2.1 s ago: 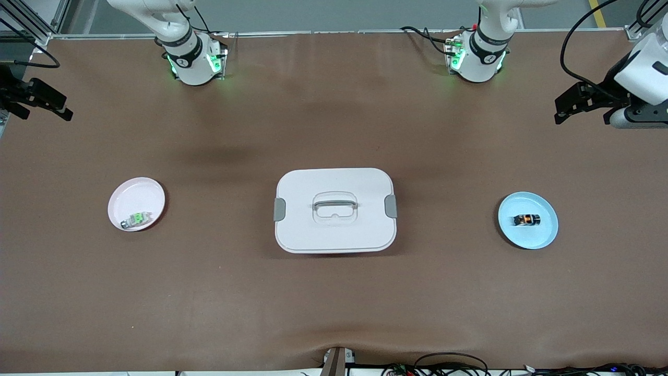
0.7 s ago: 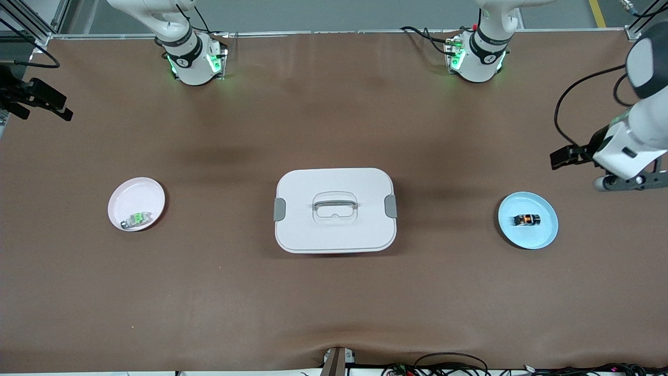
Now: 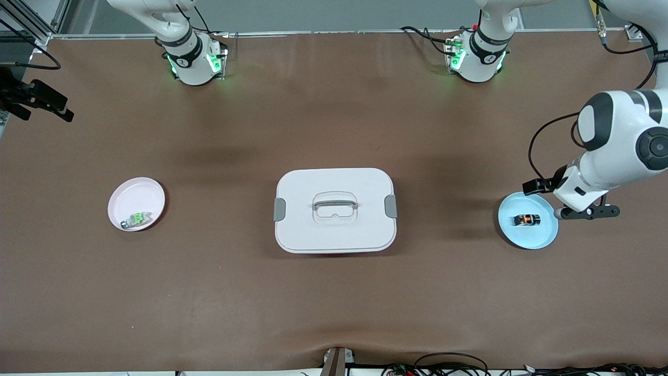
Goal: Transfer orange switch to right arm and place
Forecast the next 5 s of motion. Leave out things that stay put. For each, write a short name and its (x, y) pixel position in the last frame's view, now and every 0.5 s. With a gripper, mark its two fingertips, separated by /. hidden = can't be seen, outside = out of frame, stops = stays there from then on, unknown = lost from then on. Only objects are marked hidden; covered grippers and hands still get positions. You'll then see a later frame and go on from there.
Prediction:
orange and black switch: (527, 219) (527, 219) (527, 219) (527, 219) (527, 219) (527, 219) (528, 219) (532, 218) (536, 200) (520, 188) (480, 184)
robot's left gripper: (527, 192)/(559, 190) (520, 206)/(550, 206) (517, 210)/(545, 212) (514, 216)/(542, 217) (514, 218)/(542, 219) (517, 217)/(544, 218) (517, 220)/(538, 220) (523, 218)/(544, 218) (533, 198)/(556, 199) (514, 187)/(537, 186) (472, 183)/(495, 177)

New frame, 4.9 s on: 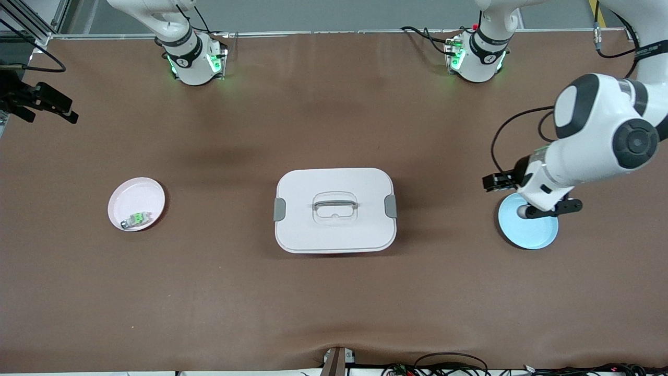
orange and black switch: (493, 185) (449, 181) (420, 180) (412, 177) (411, 177) (407, 175) (395, 169) (369, 158) (358, 153) stops
robot's left gripper: (485, 185)/(508, 181) (441, 181)/(464, 173) (414, 182)/(435, 173) (406, 180)/(428, 170) (406, 179)/(427, 168) (404, 178)/(425, 167) (390, 172)/(410, 158) (363, 161)/(380, 144) (351, 159)/(367, 140) stops
robot's right gripper: (36, 119)/(76, 120) (51, 125)/(90, 125) (85, 133)/(123, 133) (152, 129)/(188, 129) (215, 129)/(246, 132) (284, 123)/(312, 126) (327, 132)/(350, 136) (349, 133)/(369, 138) (353, 134)/(374, 138) (341, 149)/(362, 152) (339, 153)/(361, 156)

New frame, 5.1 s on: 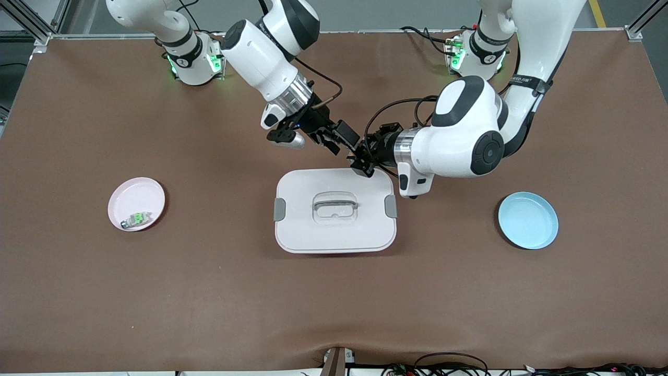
orange and black switch: (357, 153) (355, 153) (351, 153) (351, 153) (351, 153) (351, 153) (352, 153) (345, 145) (307, 131) (236, 132) (158, 147)
robot's left gripper: (350, 159)/(365, 139) (348, 159)/(363, 139) (344, 159)/(358, 139) (344, 159)/(358, 139) (344, 160)/(358, 139) (343, 159)/(357, 138) (343, 162)/(360, 136) (356, 174)/(374, 146) (421, 203)/(440, 176) (488, 216)/(515, 194) (541, 205)/(578, 190)
robot's right gripper: (339, 153)/(361, 156) (340, 153)/(362, 156) (346, 150)/(368, 153) (347, 150)/(369, 153) (344, 158)/(363, 161) (351, 160)/(361, 162) (351, 160)/(361, 162) (347, 153)/(358, 155) (313, 134)/(325, 133) (234, 133)/(248, 127) (151, 157)/(164, 147)

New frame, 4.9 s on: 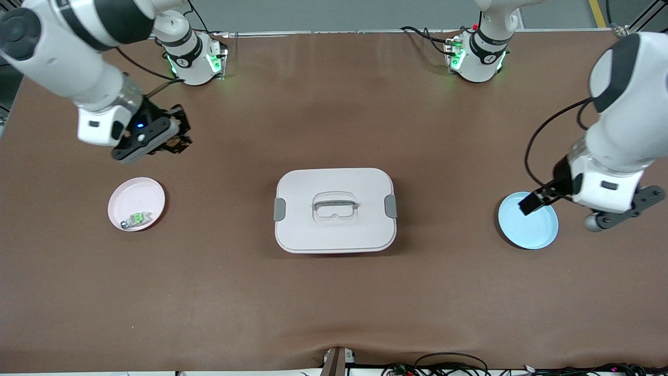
orange and black switch: (177, 142) (109, 158) (83, 186) (96, 194) (109, 195) (122, 194) (128, 194) (133, 195) stops
robot's left gripper: (526, 210)/(560, 193) (552, 176)/(597, 170) (566, 148)/(612, 144) (568, 135)/(615, 133) stops
robot's right gripper: (173, 151)/(187, 141) (110, 167)/(123, 155) (86, 195)/(96, 182) (98, 203)/(105, 191) (110, 202)/(115, 191) (122, 202)/(126, 190) (128, 200)/(132, 189) (133, 202)/(136, 191) (135, 202)/(138, 191) (131, 209)/(138, 184) (124, 202)/(140, 179)

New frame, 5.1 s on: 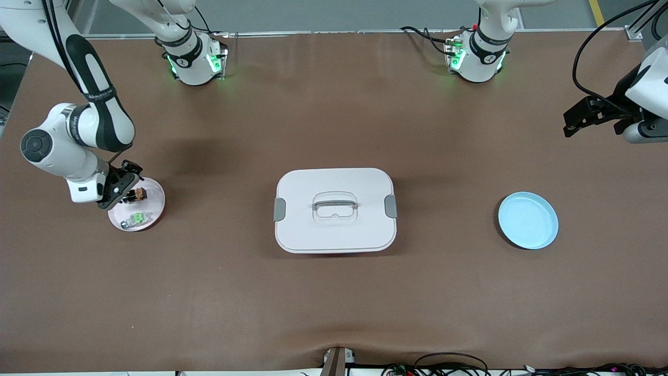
robot's right gripper: (119, 200)/(139, 179) (111, 193)/(139, 185) (108, 191)/(136, 192) (103, 193)/(132, 195) (92, 194)/(123, 195) (69, 185)/(103, 187) (64, 161)/(101, 167) (32, 139)/(73, 141) (14, 131)/(57, 133) (8, 131)/(52, 133) (9, 127)/(53, 128)

